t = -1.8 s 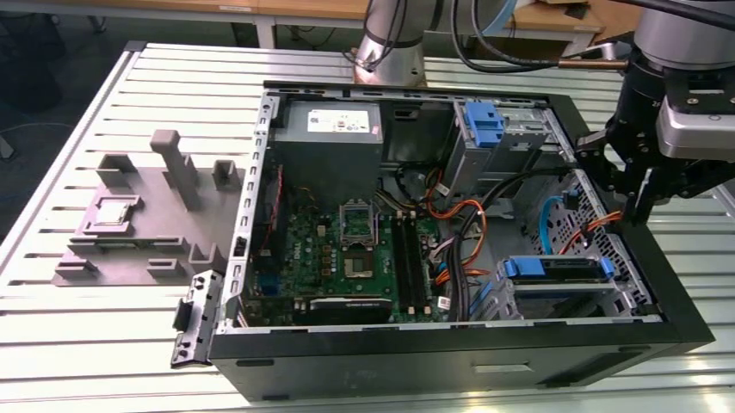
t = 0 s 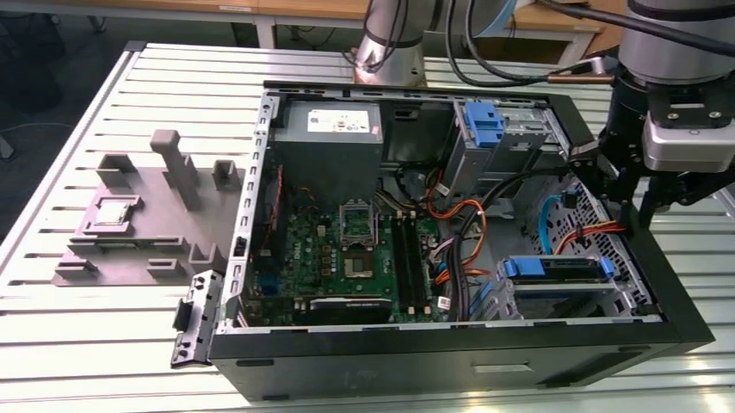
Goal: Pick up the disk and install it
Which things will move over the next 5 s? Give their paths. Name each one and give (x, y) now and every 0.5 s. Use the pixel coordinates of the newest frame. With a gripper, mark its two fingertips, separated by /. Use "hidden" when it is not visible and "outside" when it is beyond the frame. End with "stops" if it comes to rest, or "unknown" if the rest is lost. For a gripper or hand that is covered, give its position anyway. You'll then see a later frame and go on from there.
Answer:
gripper: (623, 221)/(642, 223) (617, 225)/(636, 226) (622, 226)/(634, 227) (630, 221)/(638, 221) (633, 218)/(642, 218) (630, 217)/(639, 217) (621, 217)/(629, 217) (618, 218)/(627, 218) (618, 222)/(627, 223) (618, 226)/(627, 228) (617, 231)/(626, 233)

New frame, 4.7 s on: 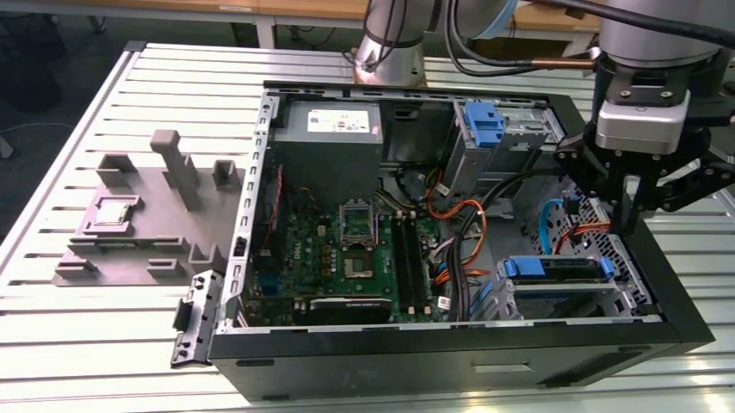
red and orange power cable: (586, 228) (585, 229) (582, 229) (579, 228) (575, 226) (574, 226) (573, 226) (572, 227) stops
gripper: (617, 228)/(626, 230) (616, 232)/(625, 234) (614, 233)/(622, 235) (607, 231)/(616, 234) (601, 228)/(609, 231) (598, 227)/(606, 229) (597, 229)/(604, 232) (595, 231)/(602, 235) (593, 233)/(600, 237) stops

